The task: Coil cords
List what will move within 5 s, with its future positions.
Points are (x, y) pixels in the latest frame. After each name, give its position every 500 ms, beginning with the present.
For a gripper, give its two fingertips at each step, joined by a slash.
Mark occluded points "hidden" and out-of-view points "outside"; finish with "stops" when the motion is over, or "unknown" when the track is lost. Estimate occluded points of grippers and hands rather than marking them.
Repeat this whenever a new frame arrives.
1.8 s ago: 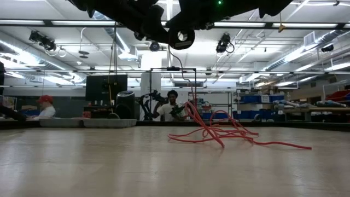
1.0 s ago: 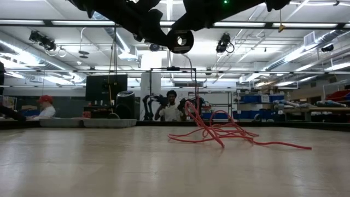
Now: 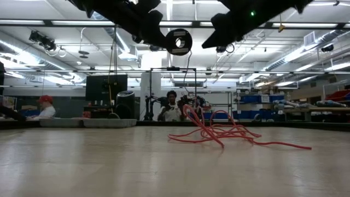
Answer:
black spool: (179, 42) (183, 27) (176, 18) (176, 17) (176, 16) (176, 15) (176, 14) (175, 14) stops
red cord: (218, 124) (219, 122) (220, 119) (220, 118) (220, 118) (220, 118) (220, 118) (222, 117) (220, 118) (218, 120) (217, 121)
robot's left gripper: (172, 48)/(172, 48) (177, 35)/(177, 35) (173, 26)/(173, 26) (173, 24)/(173, 24) (173, 25)/(173, 25) (173, 23)/(173, 23) (173, 23)/(173, 23) (173, 23)/(173, 23) (172, 19)/(172, 19) (170, 20)/(170, 20) (171, 24)/(171, 24)
robot's right gripper: (203, 46)/(204, 46) (203, 54)/(204, 54) (203, 47)/(205, 47) (198, 38)/(200, 39) (195, 27)/(196, 29) (195, 31)/(197, 32) (188, 46)/(190, 47) (189, 50)/(189, 50) (193, 57)/(193, 57) (186, 63)/(186, 63) (163, 54)/(163, 54)

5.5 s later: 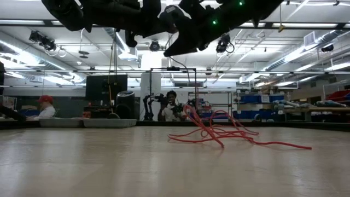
black spool: (172, 19) (171, 14) (171, 9) (173, 5) (178, 16) (183, 16) (185, 19) (185, 17) (185, 13) (185, 13) (186, 16)
red cord: (217, 121) (219, 119) (224, 117) (223, 116) (219, 119) stops
robot's left gripper: (170, 28)/(170, 28) (169, 21)/(169, 21) (168, 18)/(168, 18) (172, 8)/(172, 8) (175, 25)/(175, 25) (180, 26)/(180, 26) (182, 29)/(182, 29) (182, 28)/(182, 28) (183, 20)/(183, 20) (183, 19)/(183, 19) (183, 23)/(183, 22)
robot's right gripper: (166, 55)/(166, 55) (167, 58)/(168, 58) (179, 24)/(181, 24) (195, 43)/(196, 42) (201, 33)/(201, 32) (204, 9)/(204, 9) (203, 11)/(204, 12) (197, 5)/(197, 7) (190, 6)/(190, 8) (188, 9)/(188, 9) (190, 14)/(190, 14)

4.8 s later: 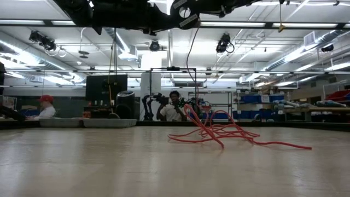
black spool: (185, 14) (187, 20) (187, 14) (187, 10) (188, 8) (190, 6) (190, 5) (190, 5) (190, 5) (189, 5) (190, 12)
robot's left gripper: (183, 21)/(183, 21) (181, 30)/(182, 28) (179, 41)/(179, 38) (184, 42)/(184, 38) (188, 44)/(189, 39) (189, 38)/(190, 32) (194, 38)/(196, 31) (197, 41)/(200, 35) (198, 42)/(199, 39) (190, 46)/(190, 46) (178, 43)/(178, 43)
robot's right gripper: (189, 12)/(189, 12) (191, 16)/(191, 16) (192, 10)/(192, 10) outside outside outside outside outside outside outside (196, 7)/(196, 7)

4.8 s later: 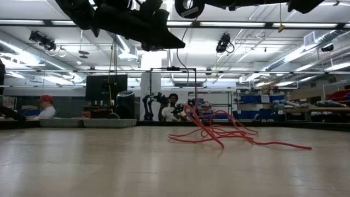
black spool: (189, 4) (192, 24) (195, 37) (197, 44) (198, 45) (198, 43) stops
robot's left gripper: (185, 46)/(185, 46) (174, 38)/(174, 38) (182, 34)/(182, 34) (202, 36)/(202, 36) (210, 48)/(211, 47) (211, 47)/(215, 44) (204, 52)/(207, 49) (202, 51)/(205, 48) (202, 52)/(204, 50) (200, 56)/(202, 54) (201, 55)/(202, 55)
robot's right gripper: outside (197, 19)/(197, 19) (199, 33)/(199, 33) (201, 36)/(201, 36) (201, 37)/(201, 37) (203, 36)/(203, 36) stops

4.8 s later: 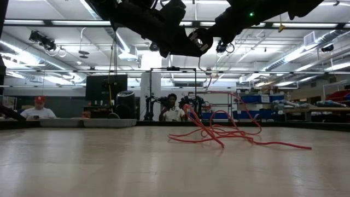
black spool: (200, 41) (200, 40) (199, 38) (198, 37) (197, 34) (196, 33) stops
robot's left gripper: (201, 56)/(201, 55) (205, 47)/(205, 47) (208, 41)/(208, 41) (211, 31)/(211, 31) (212, 26)/(212, 26) (217, 33)/(217, 33) (207, 51)/(207, 51) (202, 57)/(202, 57) stops
robot's right gripper: (204, 34)/(204, 34) (203, 32)/(203, 32) (203, 31)/(203, 31) (202, 30)/(202, 30) (201, 30)/(201, 30) (202, 27)/(202, 27) stops

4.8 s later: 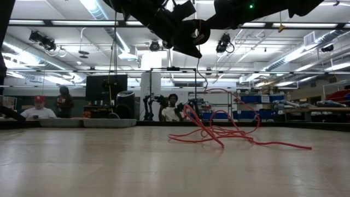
robot's left gripper: (200, 57)/(200, 57) (200, 58)/(201, 58) (198, 58)/(200, 59) (185, 40)/(186, 39) (188, 26)/(189, 25) (188, 16)/(189, 16) (206, 11)/(207, 11) (209, 26)/(210, 27) (205, 31)/(205, 32) (199, 35)/(199, 36) (203, 29)/(203, 29)

